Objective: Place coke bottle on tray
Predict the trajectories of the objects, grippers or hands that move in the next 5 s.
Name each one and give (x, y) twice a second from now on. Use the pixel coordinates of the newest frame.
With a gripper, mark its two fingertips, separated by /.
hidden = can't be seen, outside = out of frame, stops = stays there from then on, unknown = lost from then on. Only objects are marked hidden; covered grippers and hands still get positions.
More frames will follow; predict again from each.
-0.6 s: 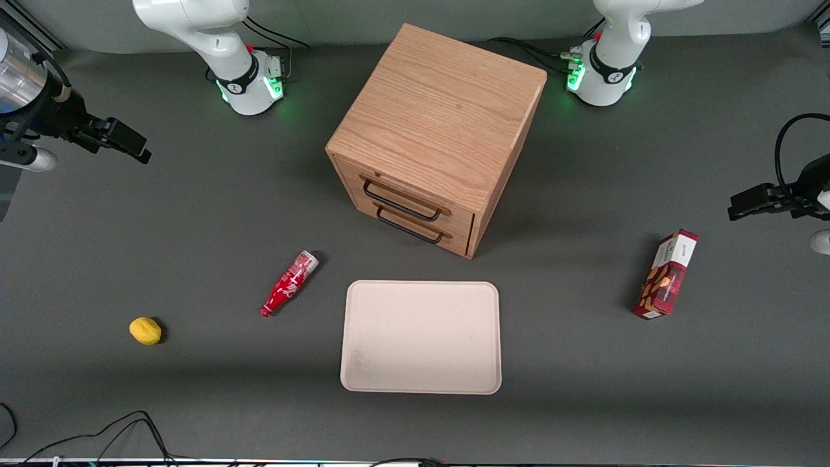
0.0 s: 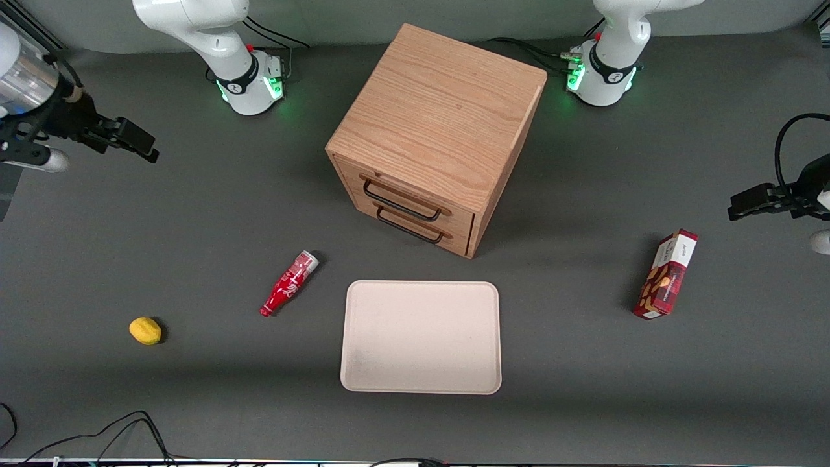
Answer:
red coke bottle: (290, 282) (290, 282) (290, 282) (290, 282) (290, 282) (279, 283) (261, 282) (300, 285) (351, 307) (357, 310) (359, 312)
gripper: (108, 150)/(154, 158) (201, 218)/(240, 233) (270, 262)/(297, 283) (283, 265)/(308, 285) (289, 269)/(308, 284) (288, 274)/(303, 285) (246, 268)/(266, 278) (301, 274)/(324, 278) (349, 296)/(368, 297) (350, 299)/(370, 299) (354, 304)/(373, 303)

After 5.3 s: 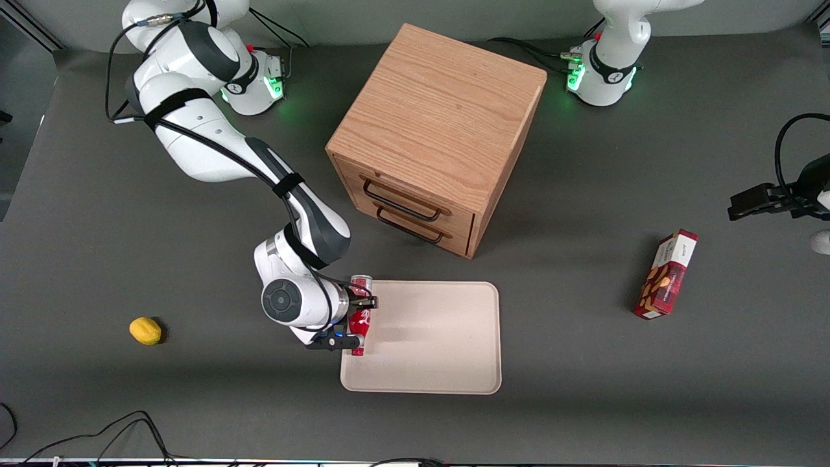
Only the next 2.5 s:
red coke bottle: (361, 314) (365, 318) (371, 318) (376, 317) stops
gripper: (355, 304)/(373, 304) (346, 305)/(379, 304) (334, 307)/(369, 305) (218, 279)/(265, 282) (114, 202)/(164, 212) (117, 176)/(159, 186)

